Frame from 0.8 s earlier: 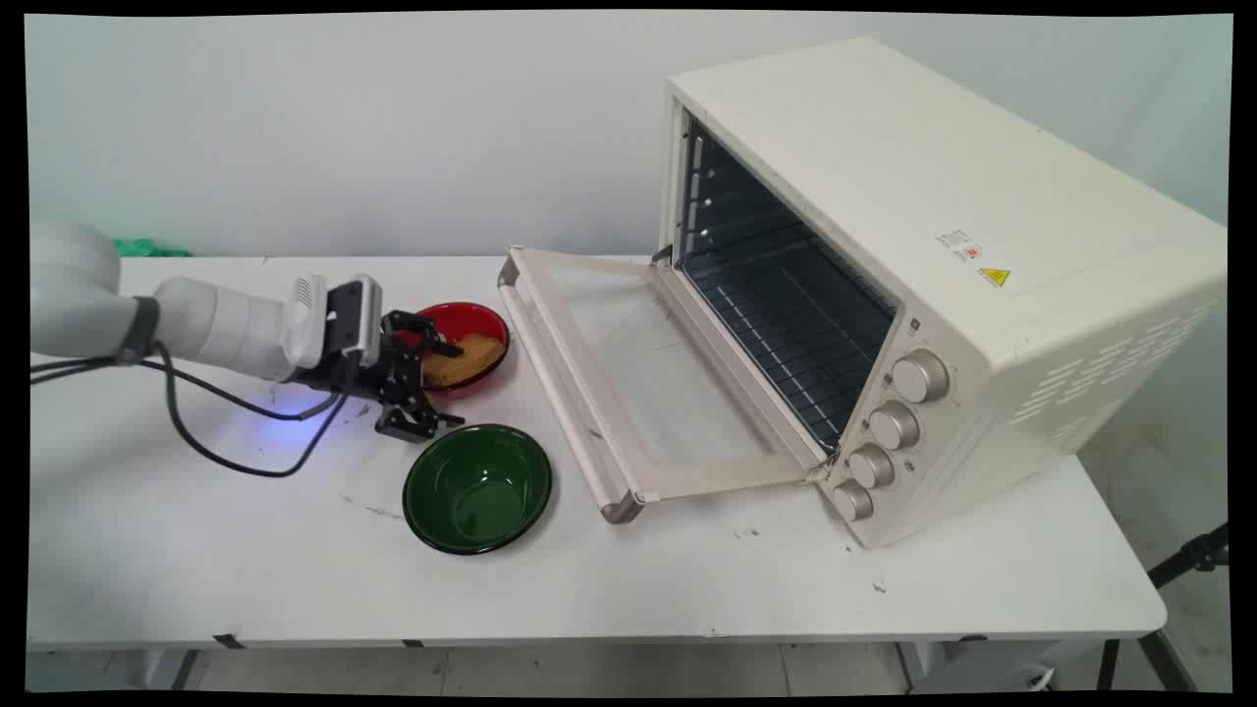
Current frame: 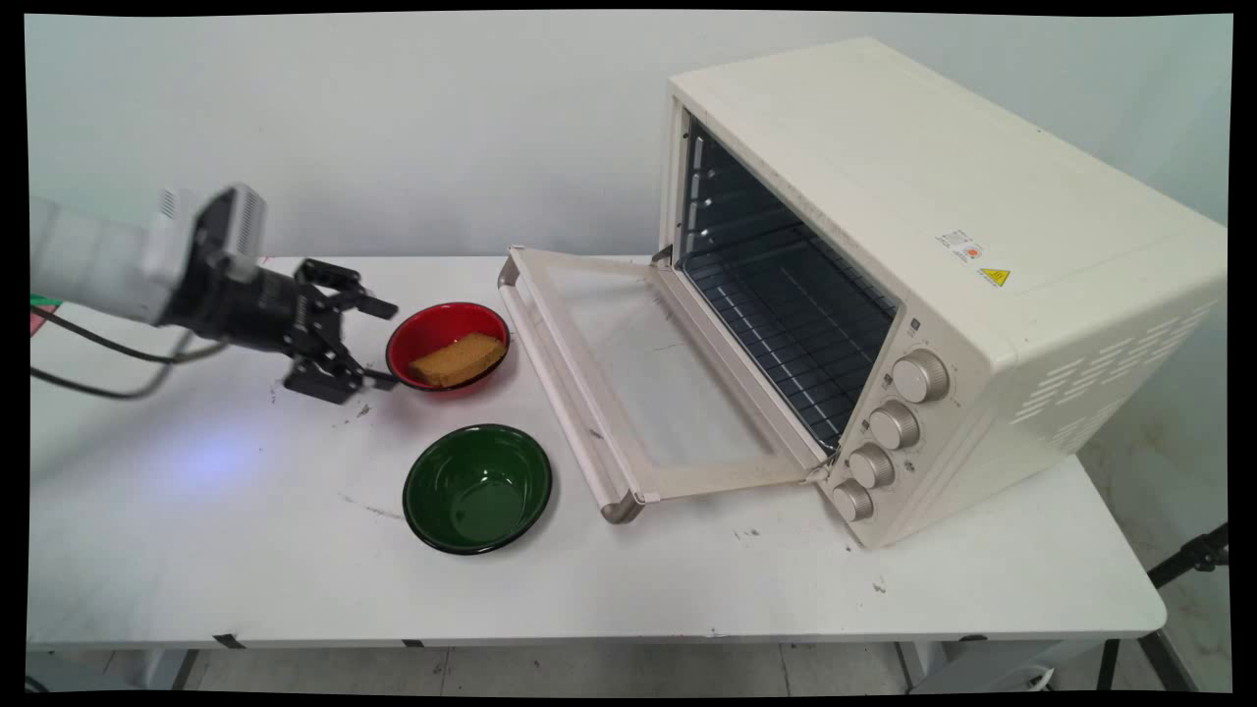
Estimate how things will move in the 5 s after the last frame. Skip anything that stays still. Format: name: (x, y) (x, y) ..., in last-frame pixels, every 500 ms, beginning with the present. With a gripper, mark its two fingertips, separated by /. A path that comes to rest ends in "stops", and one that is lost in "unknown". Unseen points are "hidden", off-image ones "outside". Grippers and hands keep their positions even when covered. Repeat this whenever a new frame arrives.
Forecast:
glass oven door: (654, 377) (654, 377) (654, 377) (654, 377) (654, 377) (654, 377) (654, 377) (654, 377) (654, 376) (657, 366) (667, 347)
gripper: (397, 310)/(395, 383) (367, 307)/(366, 373) (338, 304)/(338, 363) (373, 305)/(379, 361) (409, 311)/(420, 362) (453, 348)/(460, 380) (493, 376)/(492, 390) (523, 386)/(519, 394) (547, 383)/(543, 392) (571, 361)/(567, 369) (588, 321)/(585, 329)

